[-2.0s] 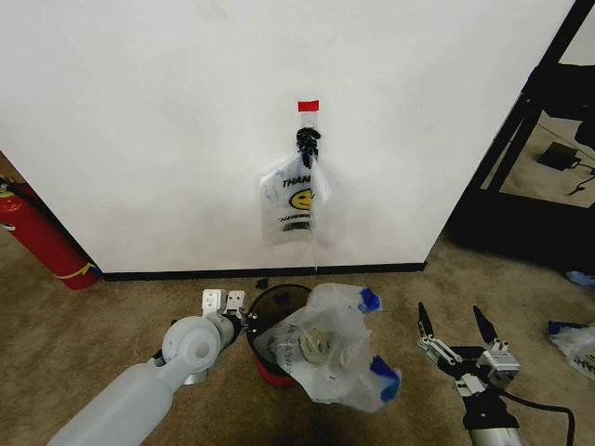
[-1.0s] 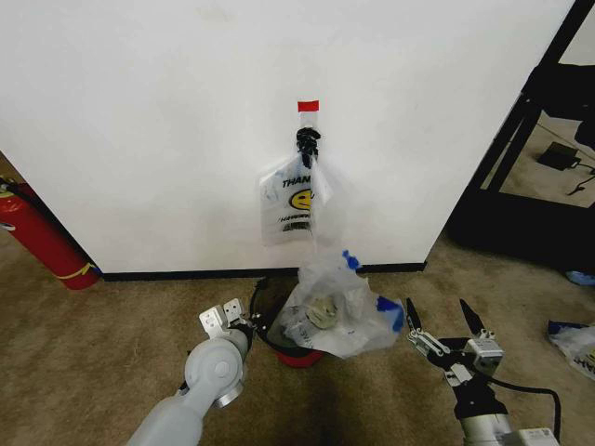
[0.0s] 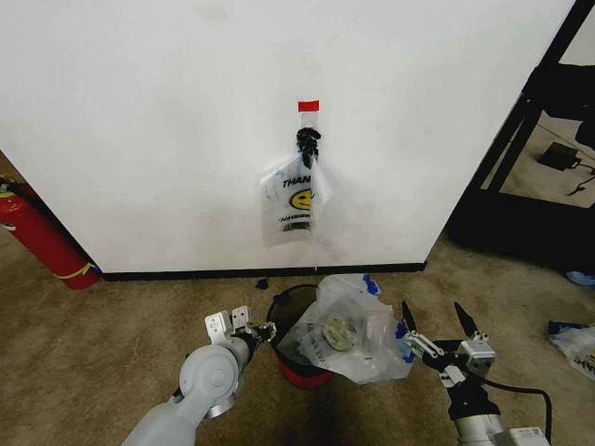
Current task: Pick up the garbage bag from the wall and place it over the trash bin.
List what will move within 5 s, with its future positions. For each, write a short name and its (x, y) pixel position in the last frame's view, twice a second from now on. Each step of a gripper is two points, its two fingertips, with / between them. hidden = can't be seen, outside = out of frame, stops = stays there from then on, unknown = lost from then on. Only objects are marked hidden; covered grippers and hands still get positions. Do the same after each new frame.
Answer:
robot's left gripper: (261, 328)/(276, 323) (235, 315)/(267, 308) (276, 276)/(315, 288) (316, 264)/(353, 286) (371, 292)/(406, 324) (376, 301)/(405, 329) (382, 311)/(395, 323) (379, 314)/(379, 314) (349, 313)/(349, 313) (345, 322)/(345, 322) (342, 326)/(343, 326)
robot's right gripper: (454, 303)/(409, 304) (455, 300)/(410, 300) (562, 289)/(514, 265) (593, 304)/(543, 276) (578, 316)/(529, 289) (548, 308)/(501, 285) (544, 308)/(497, 284) (536, 308)/(490, 285) (457, 303)/(419, 291) (415, 307)/(382, 304) (399, 305)/(368, 305)

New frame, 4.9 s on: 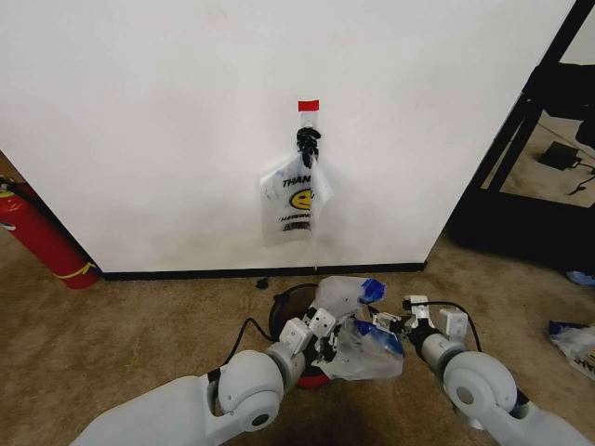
translucent plastic bag with blue-taped handles: (348, 330) (349, 333) (348, 332) (343, 331) (341, 334) (339, 333) (340, 325) (333, 320) (326, 320) (324, 324) (324, 327)
black and red trash bin: (308, 335) (308, 335) (308, 335) (308, 335) (308, 335) (308, 335) (314, 331) (319, 329) (320, 329) (319, 331) (317, 334)
robot's left gripper: (340, 326)/(340, 326) (350, 326)/(350, 327) (345, 327)/(345, 327) (338, 324)/(338, 324) (335, 328)/(335, 328) (329, 327)/(329, 327) (319, 314)/(319, 315) (292, 299)/(292, 300) (281, 296)/(284, 298) (282, 272)/(304, 293) (332, 286)/(353, 326)
robot's right gripper: (402, 305)/(370, 305) (392, 310)/(361, 309) (386, 306)/(356, 304) (367, 309)/(340, 308) (357, 314)/(337, 312) (346, 315)/(341, 314) (350, 310)/(350, 310) (357, 308)/(357, 308) (357, 311)/(356, 311) (354, 312)/(353, 312) (353, 317)/(353, 317)

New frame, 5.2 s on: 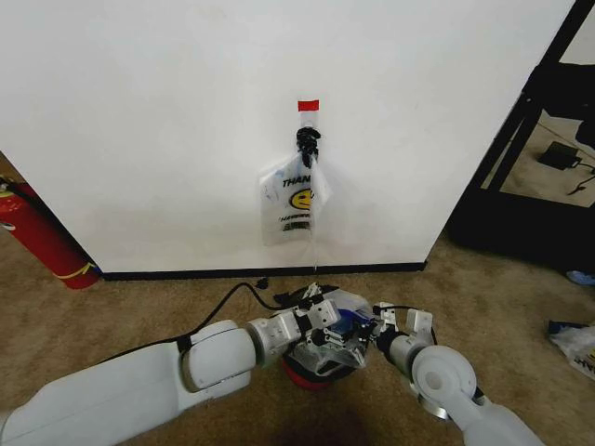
translucent plastic bag with blue-taped handles: (324, 328) (324, 325) (324, 328) (321, 322) (319, 317) (315, 312) (311, 308) stops
black and red trash bin: (317, 335) (320, 333) (318, 334) (315, 334) (313, 334) (313, 325) (316, 315) (318, 311) stops
robot's left gripper: (336, 289)/(355, 326) (343, 296)/(353, 317) (345, 305)/(346, 306) (343, 270)/(343, 270) (312, 245)/(312, 245) (277, 251)/(277, 251) (239, 262)/(239, 262) (224, 243)/(233, 248) (274, 252)/(305, 279) (311, 267)/(338, 298) (306, 280)/(327, 303)
robot's right gripper: (354, 318)/(354, 318) (357, 315)/(357, 315) (356, 317)/(356, 317) (353, 320)/(353, 320) (347, 313)/(347, 313) (350, 300)/(350, 300) (353, 289)/(353, 289) stops

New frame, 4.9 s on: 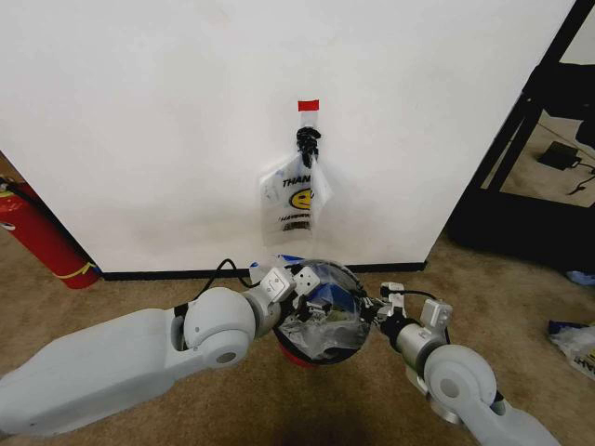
translucent plastic bag with blue-taped handles: (312, 306) (312, 306) (312, 305) (317, 303) (322, 302) stops
black and red trash bin: (321, 312) (321, 312) (321, 312) (323, 308) (326, 305) (328, 301) (327, 302) stops
robot's left gripper: (307, 279)/(328, 303) (308, 290)/(319, 302) (311, 299)/(311, 299) (315, 313)/(315, 313) (300, 327)/(300, 327) (300, 334)/(300, 334) (276, 301)/(292, 314) (256, 263)/(292, 284) (264, 278)/(291, 294) (275, 292)/(283, 297) (272, 292)/(272, 292)
robot's right gripper: (354, 290)/(353, 290) (353, 289)/(353, 289) (353, 290)/(353, 290) (365, 287)/(364, 287) (368, 285)/(368, 285) (368, 284)/(368, 284) (367, 285)/(367, 285) stops

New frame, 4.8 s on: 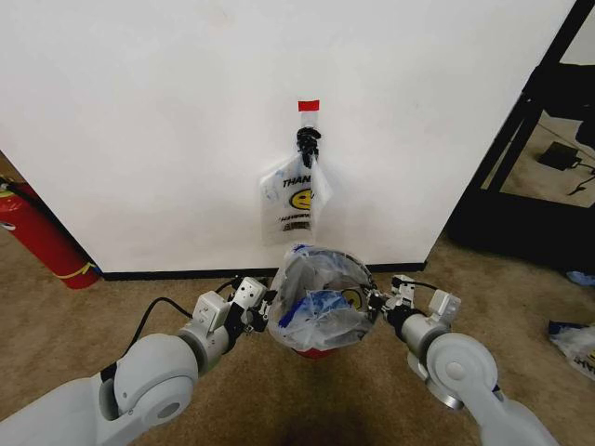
translucent plastic bag with blue-taped handles: (322, 299) (322, 299) (322, 299) (321, 299) (318, 295) (315, 291) (316, 287) (317, 286) (316, 292) (315, 297) (314, 300)
black and red trash bin: (324, 303) (324, 303) (324, 303) (324, 302) (322, 297) (321, 293) (321, 288) (321, 286) (321, 290) (321, 295) (321, 298)
robot's left gripper: (274, 293)/(274, 293) (272, 287)/(272, 287) (263, 282)/(282, 295) (260, 284)/(280, 297) (269, 289)/(270, 290) (256, 294)/(256, 294) (263, 308)/(264, 308) (263, 301)/(272, 306) (229, 258)/(260, 275) (301, 255)/(335, 278) (315, 274)/(343, 301)
robot's right gripper: (364, 284)/(364, 284) (364, 285)/(364, 285) (363, 285)/(363, 285) (363, 284)/(363, 284) (362, 284)/(362, 284) (360, 280)/(359, 279) (360, 272)/(360, 272) (363, 275)/(363, 274) (371, 278)/(371, 278) (359, 280)/(359, 280) (359, 282)/(359, 282)

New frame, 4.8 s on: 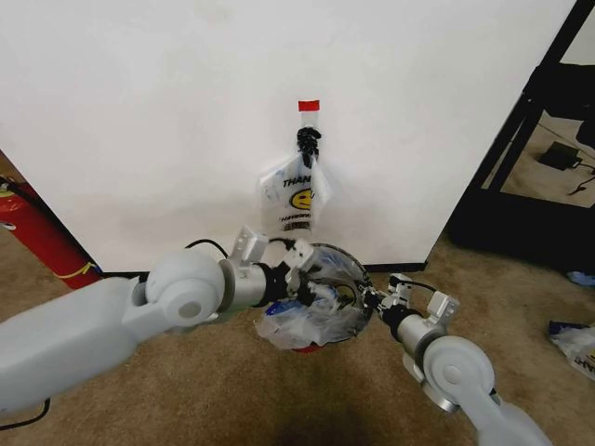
robot's left gripper: (322, 266)/(353, 292) (301, 280)/(328, 304) (315, 291)/(329, 303) (320, 298)/(321, 298) (324, 282)/(325, 283) (328, 286)/(345, 302) (318, 282)/(345, 311) (328, 298)/(346, 315) (337, 308)/(339, 309) (342, 329)/(343, 329) (335, 344)/(335, 344)

